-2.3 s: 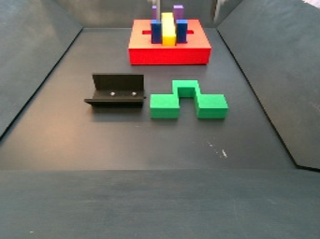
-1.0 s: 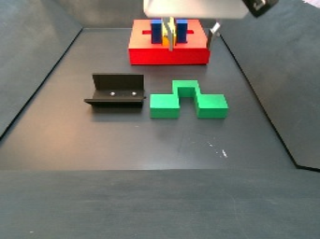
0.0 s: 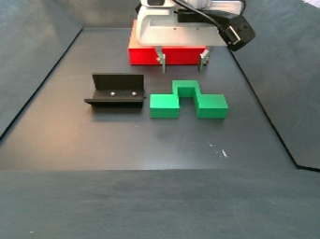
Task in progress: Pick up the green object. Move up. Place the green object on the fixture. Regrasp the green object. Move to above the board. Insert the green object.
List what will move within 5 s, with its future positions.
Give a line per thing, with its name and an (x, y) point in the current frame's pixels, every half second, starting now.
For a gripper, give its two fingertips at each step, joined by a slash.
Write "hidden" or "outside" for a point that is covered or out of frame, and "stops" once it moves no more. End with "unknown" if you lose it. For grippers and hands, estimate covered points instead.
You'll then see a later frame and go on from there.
green arch-shaped block: (188, 100) (188, 100) (188, 100) (188, 100) (188, 100) (188, 100) (188, 100) (186, 100) (186, 100) (186, 98) (189, 87)
gripper: (163, 70)/(197, 71) (162, 78)/(196, 78) (162, 82)/(196, 82) (167, 80)/(201, 80) (166, 86)/(200, 85) (166, 89)/(200, 88) (176, 88)/(191, 88) (173, 88)/(188, 88) (173, 88)/(188, 88) (173, 87)/(188, 87) (176, 72)/(193, 72)

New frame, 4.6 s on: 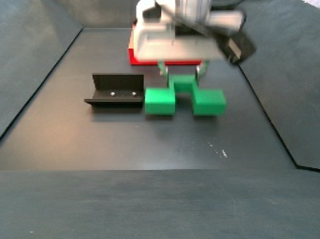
green arch-shaped block: (185, 96) (190, 85) (176, 74) (158, 63) (140, 55) (125, 55) (123, 60) (120, 66) (115, 71) (116, 75) (119, 74)
gripper: (173, 83)/(188, 83) (177, 73)/(193, 72) (164, 61)/(181, 61) (148, 43)/(166, 44) (129, 36)/(147, 37) (110, 34)/(129, 35) (112, 40)/(129, 40) (107, 45)/(125, 45) (100, 45)/(118, 46) (106, 53)/(123, 54) (110, 53)/(127, 53)

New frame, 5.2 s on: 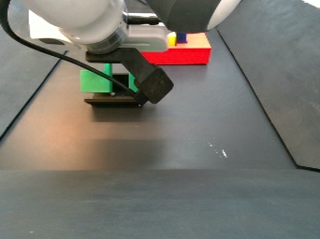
green arch-shaped block: (120, 74) (109, 74) (116, 80) (118, 81) (118, 82) (116, 82) stops
gripper: (110, 52)/(127, 53) (99, 55)/(115, 55) (107, 62)/(123, 63) (100, 62)/(136, 63) (98, 53)/(135, 52) (95, 67)/(130, 66) (99, 73)/(133, 72) (99, 70)/(135, 69) (88, 67)/(124, 67) (87, 61)/(123, 60) (87, 52)/(124, 49)

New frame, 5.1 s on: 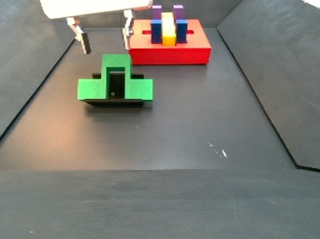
gripper: (87, 52)/(125, 49) (82, 51)/(119, 50) (85, 41)/(124, 44) (90, 35)/(129, 42) (92, 40)/(130, 45) (95, 43)/(132, 47) (98, 48)/(132, 51) (99, 51)/(134, 54) (99, 60)/(133, 63) (100, 64)/(135, 64) (100, 66)/(135, 66)

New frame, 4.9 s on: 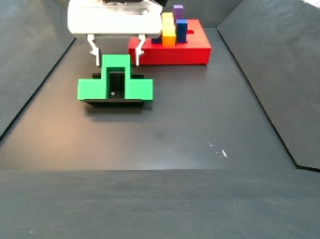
green arch-shaped block: (115, 81) (115, 81) (118, 80) (120, 80) (120, 80) (120, 71) (113, 26) hidden hidden hidden hidden
gripper: (99, 66)/(135, 66) (102, 70)/(137, 69) (109, 70)/(131, 69) (113, 70)/(129, 69) (110, 68)/(126, 68) (114, 69)/(130, 69) (106, 24)/(125, 24) outside outside outside outside

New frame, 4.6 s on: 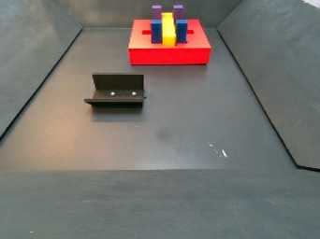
green arch-shaped block: hidden hidden hidden (166, 0) (167, 2) (167, 6) (166, 8) (166, 6) (166, 2) (166, 4) (167, 8)

